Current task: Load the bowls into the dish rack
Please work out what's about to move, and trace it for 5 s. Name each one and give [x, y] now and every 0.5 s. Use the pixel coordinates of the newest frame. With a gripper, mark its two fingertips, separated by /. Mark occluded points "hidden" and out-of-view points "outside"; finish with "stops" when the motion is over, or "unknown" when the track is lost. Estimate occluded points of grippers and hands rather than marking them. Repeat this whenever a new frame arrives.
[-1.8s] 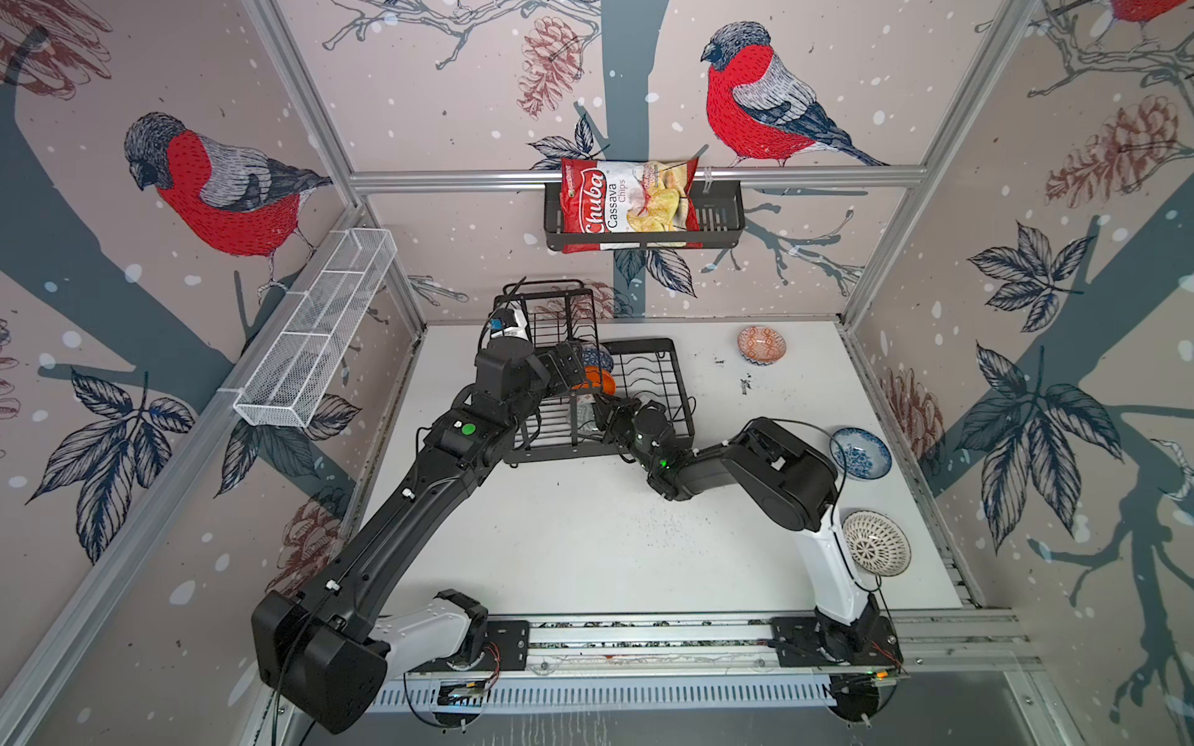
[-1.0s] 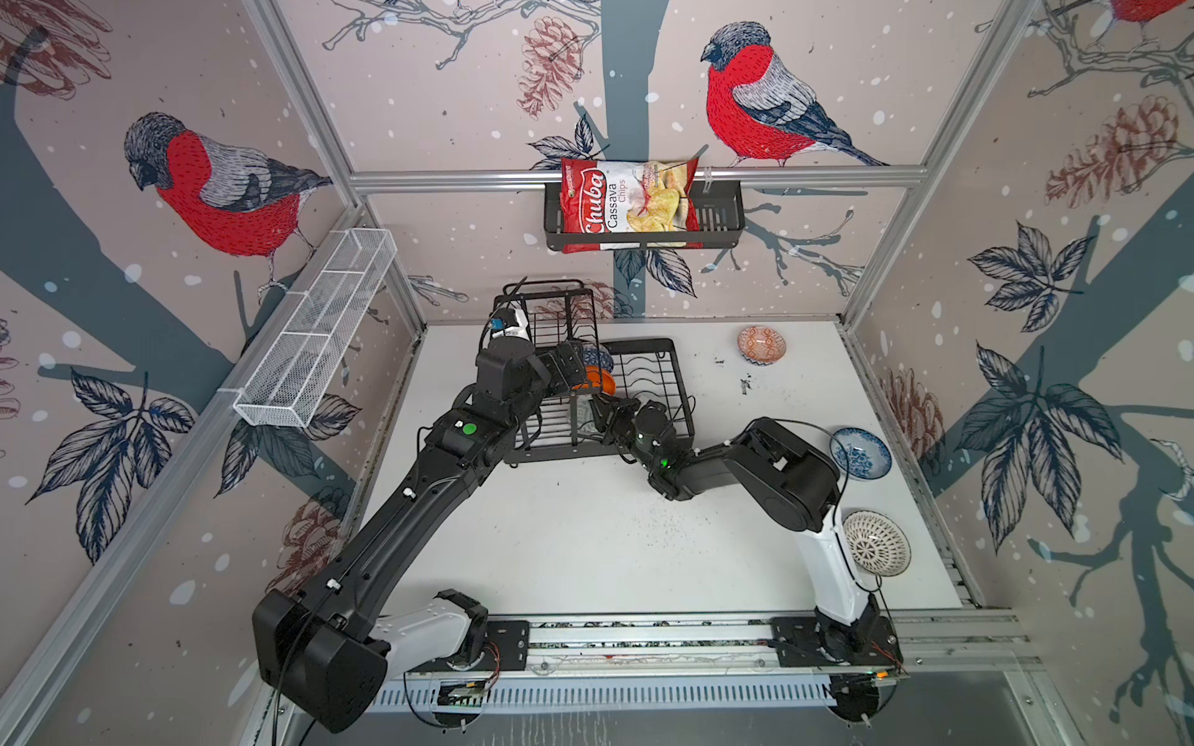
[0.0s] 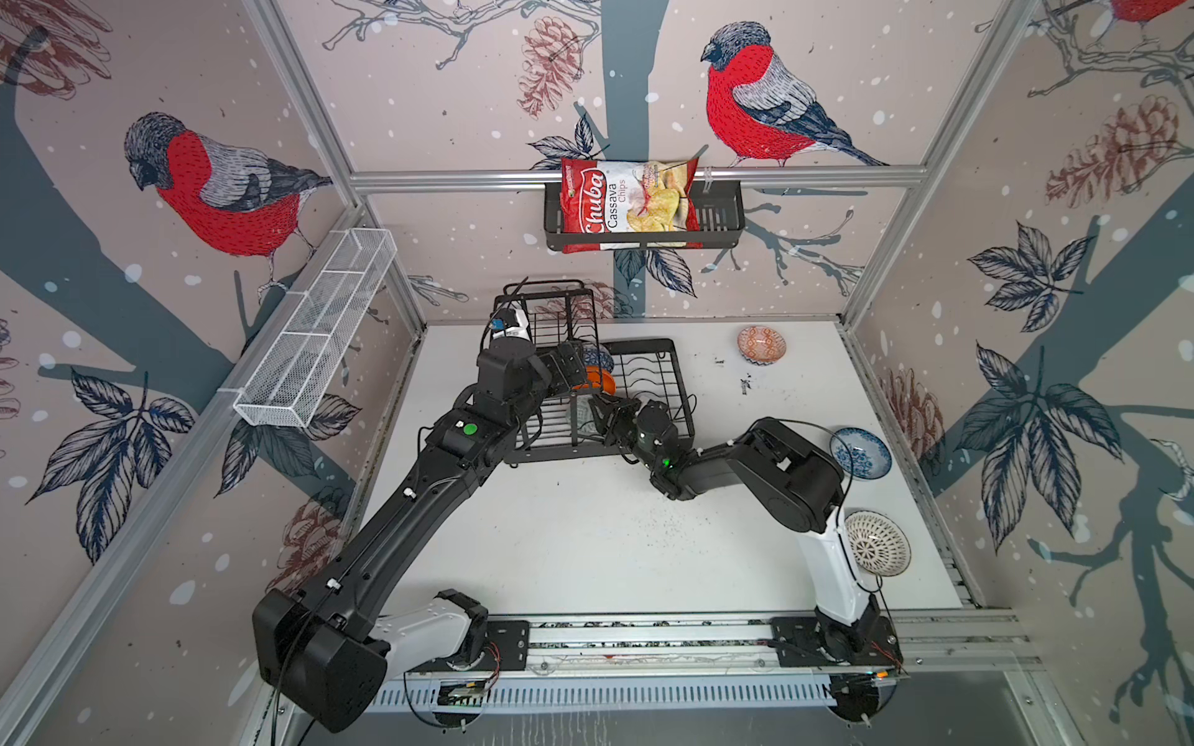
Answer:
robot's left gripper: [537, 362]/[581, 347] [537, 362]/[582, 347] [537, 362]/[582, 347] [537, 363]/[581, 347] [537, 363]/[581, 347] [539, 362]/[583, 345] [551, 355]/[594, 338] [598, 345]/[642, 331] [643, 346]/[688, 337] [676, 338]/[719, 332] [676, 353]/[719, 347]
robot's right gripper: [592, 393]/[589, 401] [593, 392]/[590, 402] [593, 391]/[590, 403] [593, 386]/[590, 402] [597, 380]/[595, 408] [611, 378]/[613, 415] [625, 379]/[643, 412] [659, 394]/[685, 425] [725, 382]/[750, 417] [772, 347]/[798, 379] [769, 351]/[788, 370]

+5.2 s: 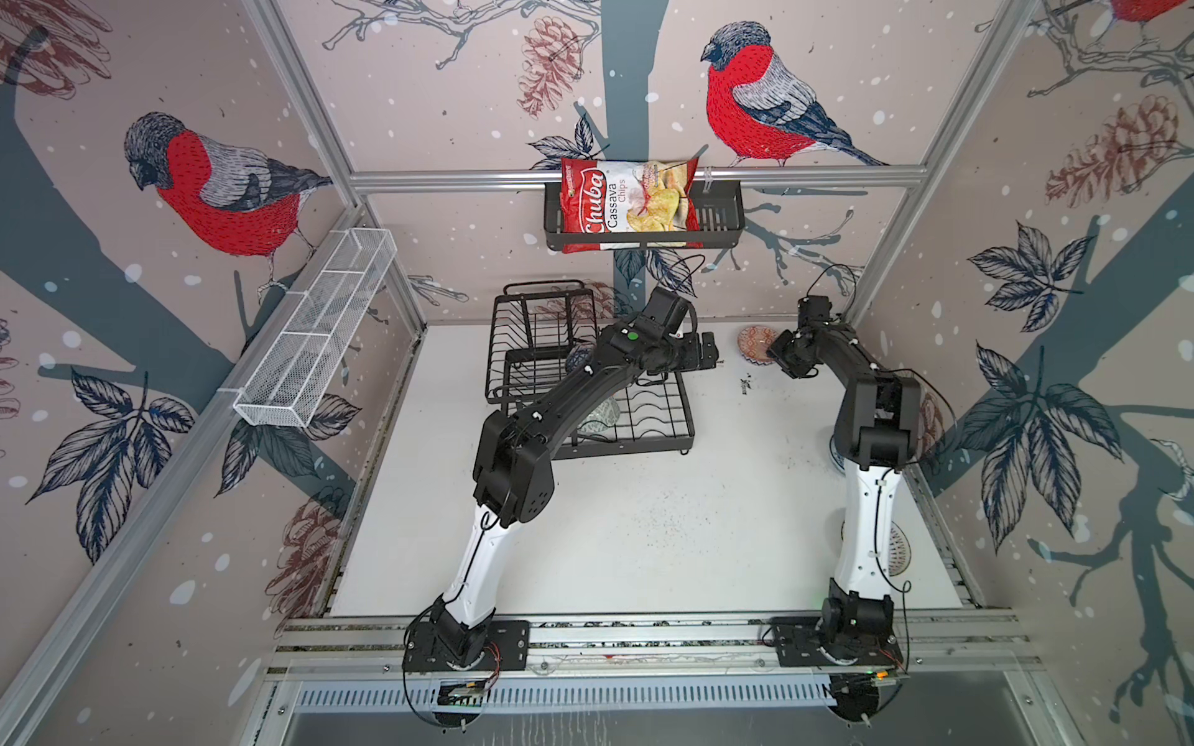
orange patterned bowl: [759, 343] [752, 354] [735, 384] [718, 378] [707, 370] [706, 372] [704, 376] [699, 372] [690, 354] [679, 333] [683, 324]
robot's left gripper: [674, 359]/[716, 354] [668, 363]/[710, 357] [669, 379]/[712, 369] [669, 390]/[706, 382] [679, 394]/[698, 388] [684, 387]/[692, 384] [683, 384]/[686, 383] [676, 383]/[680, 382] [658, 356]/[661, 355] [648, 335]/[652, 334] [654, 321]/[658, 321]
robot's right gripper: [768, 355]/[782, 368] [766, 370]/[768, 372] [751, 400]/[753, 402] [726, 394]/[729, 395] [715, 382]/[718, 383] [719, 381]/[722, 383] [718, 385]/[723, 388] [709, 368]/[729, 382] [715, 325]/[745, 356] [728, 291]/[736, 338] [712, 295]/[708, 340]

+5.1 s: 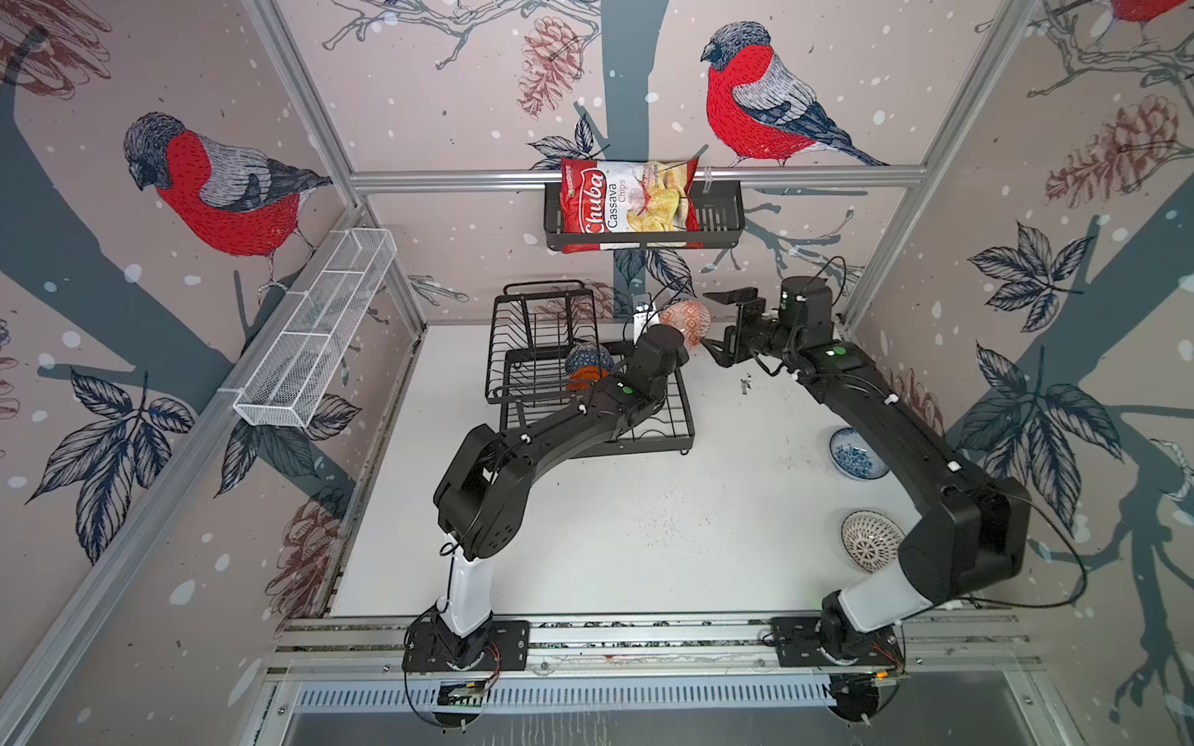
orange patterned bowl: [685, 323] [683, 334] [680, 335] [679, 336] [687, 340] [699, 341] [698, 343] [686, 349] [665, 351] [649, 348] [636, 350]
robot's left gripper: [654, 325]/[658, 325] [654, 336]/[658, 336] [649, 338]/[653, 338] [651, 339]/[656, 338] [652, 341]/[671, 340] [633, 357]/[678, 354] [629, 348]/[677, 343] [616, 353]/[661, 345] [597, 340]/[643, 332] stops
robot's right gripper: [705, 295]/[701, 338] [693, 303]/[690, 327] [680, 308]/[679, 315] [679, 306]/[678, 309] [683, 318]/[682, 322] [704, 313]/[703, 316] [717, 317]/[715, 320] [697, 326]/[696, 328] [673, 326]/[673, 328] [656, 324]/[655, 326] [645, 332]/[645, 334]

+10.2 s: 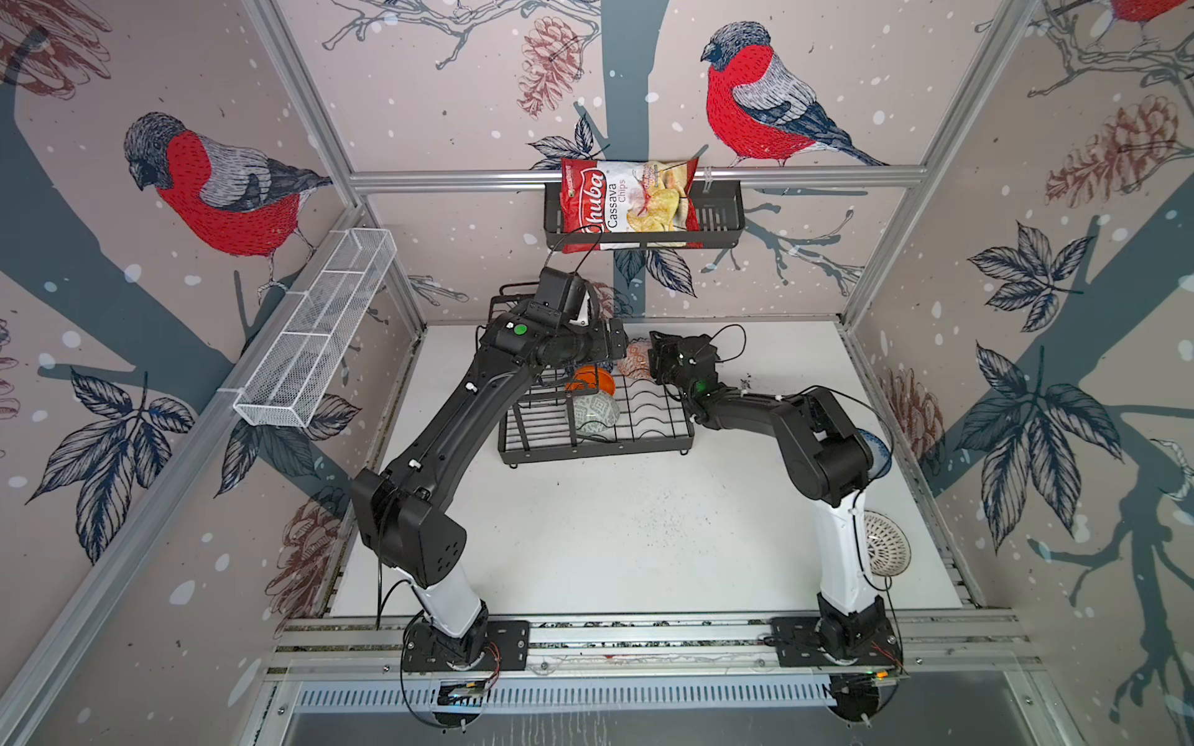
white lattice-patterned bowl: [875, 541] [875, 541] [875, 541] [875, 541] [875, 541] [875, 541] [875, 541] [872, 539] [857, 532] [843, 523] [816, 504]
robot's left gripper: [582, 349]/[627, 341] [587, 345]/[632, 335] [616, 330]/[662, 323] [661, 335]/[711, 332] [704, 363]/[755, 361] [696, 392]/[747, 391] [694, 421]/[742, 421] [712, 417]/[760, 420] [723, 428]/[773, 433] [711, 426]/[762, 430] [681, 426]/[731, 429]
robot's right gripper: [650, 332]/[648, 349] [655, 321]/[654, 345] [685, 310]/[690, 346] [732, 335]/[751, 368] [780, 385]/[807, 421] [808, 425]/[841, 464] [823, 467]/[858, 510] [822, 494]/[856, 539] [822, 500]/[848, 538] [816, 499]/[826, 513] [785, 482]/[792, 490]

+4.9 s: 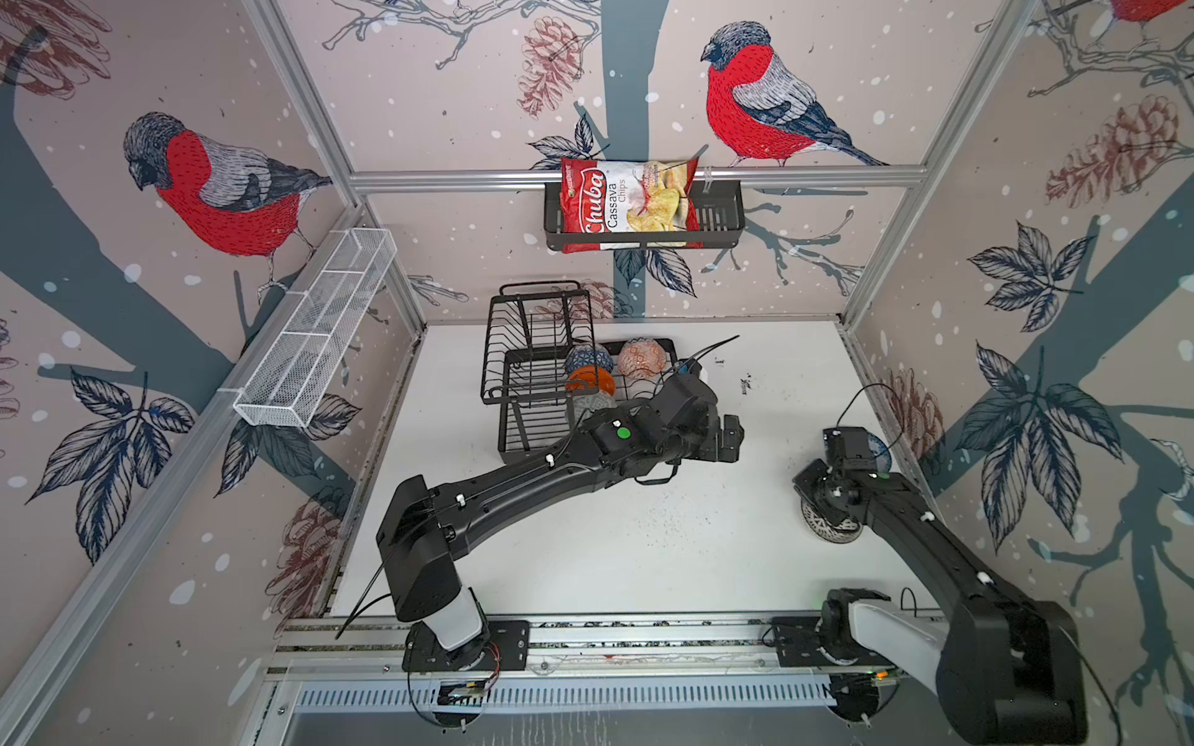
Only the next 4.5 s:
white lattice-patterned bowl: [832, 513] [754, 468] [737, 461] [737, 461] [737, 461] [737, 448] [737, 433] [732, 413] [723, 408] [716, 405]
robot's left gripper: [691, 429]/[741, 433] [656, 418]/[705, 417] [642, 419]/[691, 416] [643, 419]/[692, 417] [658, 421]/[706, 421] [659, 422]/[706, 422] [649, 432]/[695, 428] [661, 425]/[707, 420] [672, 415]/[702, 408] [688, 416]/[699, 412]
robot's right gripper: [800, 489]/[807, 497] [723, 457]/[730, 462] [697, 437]/[713, 447] [741, 439]/[765, 454] [756, 469]/[777, 481] [753, 466]/[758, 469] [756, 452]/[758, 454] [752, 420]/[755, 421] [736, 419]/[739, 420] [733, 417]/[736, 418]

